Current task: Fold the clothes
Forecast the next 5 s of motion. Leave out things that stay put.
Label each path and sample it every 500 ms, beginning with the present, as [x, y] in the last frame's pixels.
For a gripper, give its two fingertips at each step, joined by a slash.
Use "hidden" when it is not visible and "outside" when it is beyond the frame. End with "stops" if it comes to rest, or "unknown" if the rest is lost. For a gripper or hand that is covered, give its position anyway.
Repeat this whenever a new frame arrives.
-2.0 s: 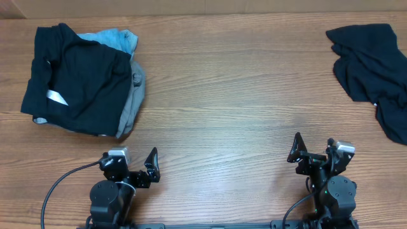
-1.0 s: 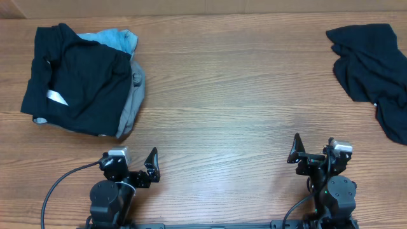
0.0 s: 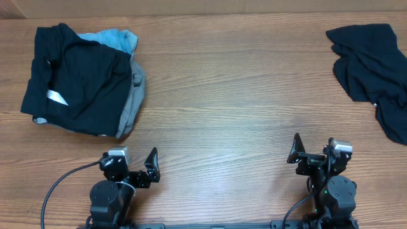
black T-shirt: [378, 74] [378, 74] [378, 74] [378, 74] [378, 74] [378, 74] [360, 73] [287, 68] [209, 70] [240, 106] [240, 106]
robot's right gripper: [297, 136]/[329, 139] [289, 132]/[302, 140] [293, 108]/[317, 118] [346, 65]/[373, 79] [343, 78]/[365, 86] [347, 82]/[366, 90] [345, 86]/[345, 86] [225, 19]/[225, 19] [332, 8]/[356, 28] [336, 30]/[368, 49] [320, 73]/[358, 86]

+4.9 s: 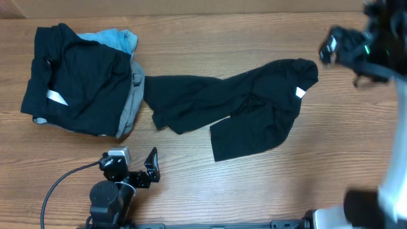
black T-shirt: [240, 106] [240, 106] [240, 106] [266, 119] [281, 127] [281, 127] [281, 127] [281, 127] [285, 120] [291, 95] [289, 97]
robot's right gripper: [321, 54]/[359, 67] [297, 141]/[299, 142] [278, 141]/[278, 141] [312, 145]/[312, 145] [343, 155]/[344, 155] [314, 109]/[327, 124] [297, 115]/[309, 122] [315, 104]/[315, 104] [315, 65]/[315, 65] [316, 11]/[317, 11] [322, 47]/[326, 49]

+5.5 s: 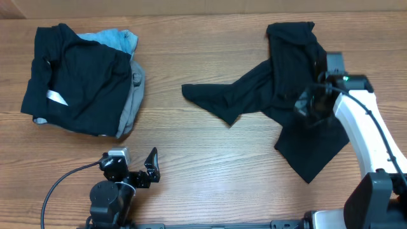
black T-shirt: [287, 99] [287, 99] [300, 107] [308, 114] stops
robot's left gripper: [125, 150]/[155, 150] [125, 150]/[155, 150] [125, 150]/[155, 150] [125, 150]/[155, 150] [124, 148]/[155, 148] [142, 129]/[171, 138] [232, 68]/[250, 91] [250, 96]/[260, 110] [239, 101]/[248, 114] [244, 110]/[252, 125] [243, 114]/[249, 127]
robot's right gripper: [305, 115]/[305, 115] [325, 127]/[325, 127] [346, 153]/[346, 153] [365, 96]/[377, 126] [374, 52]/[394, 80] [341, 65]/[364, 88] [339, 67]/[363, 88] stops

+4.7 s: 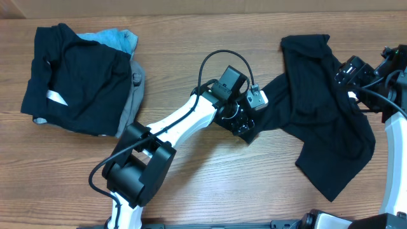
black T-shirt: [308, 114] [308, 114] [307, 113] [298, 105] [293, 102] stops
robot's left gripper: [243, 107]/[253, 128] [244, 112]/[250, 125] [252, 107]/[253, 107] [208, 46]/[208, 46] [170, 30]/[198, 40] [191, 94]/[215, 108] [201, 112]/[216, 126] [205, 120]/[205, 120] [213, 130]/[215, 131] [194, 118]/[203, 122] [193, 125]/[197, 127]
robot's right gripper: [338, 69]/[363, 89] [338, 69]/[363, 89] [338, 69]/[363, 89] [335, 75]/[360, 96] [335, 77]/[359, 98] [335, 74]/[361, 94] stops

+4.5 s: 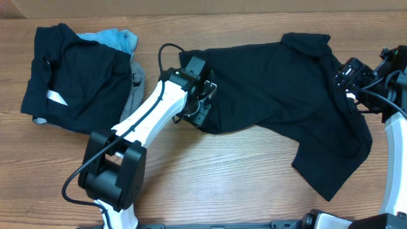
black T-shirt: [291, 102] [291, 102] [291, 102] [291, 102] [290, 103] [288, 104] [285, 106] stops
robot's left gripper: [193, 117]/[201, 121] [193, 126]/[198, 128] [188, 123]/[209, 144] [196, 119]/[211, 135] [202, 121]/[216, 136] [205, 136]/[205, 136] [195, 141]/[201, 142] [190, 99]/[197, 101] [206, 55]/[206, 55] [204, 69]/[204, 69] [203, 69]/[203, 69]
robot's right gripper: [337, 70]/[362, 90] [337, 71]/[362, 91] [336, 73]/[361, 93] [336, 73]/[361, 93] [336, 73]/[361, 93] [337, 71]/[362, 91] [337, 71]/[362, 91] [348, 84]/[348, 84] [324, 89]/[324, 89] [300, 125]/[300, 125] [296, 142]/[296, 142]

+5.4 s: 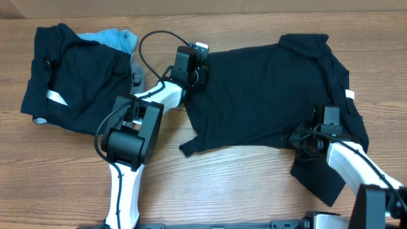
black T-shirt: [283, 107] [282, 107] [280, 107] [280, 107] [280, 107] [277, 107] [276, 107] stops
robot's left gripper: [202, 67]/[202, 67] [180, 58]/[180, 58] [184, 42]/[185, 42] [204, 60]/[204, 60] [195, 67]/[195, 67] [182, 52]/[182, 52] [180, 50]/[180, 50] [179, 42]/[179, 42] [196, 52]/[196, 52] [200, 55]/[200, 55] [199, 57]/[199, 57]
robot's right gripper: [295, 139]/[295, 139] [294, 140]/[294, 140] [295, 146]/[295, 146] [295, 146]/[296, 146] [296, 148]/[296, 148] [304, 160]/[304, 160] [321, 141]/[321, 141] [316, 78]/[316, 78] [320, 48]/[320, 48] [313, 51]/[313, 51] [340, 59]/[340, 59]

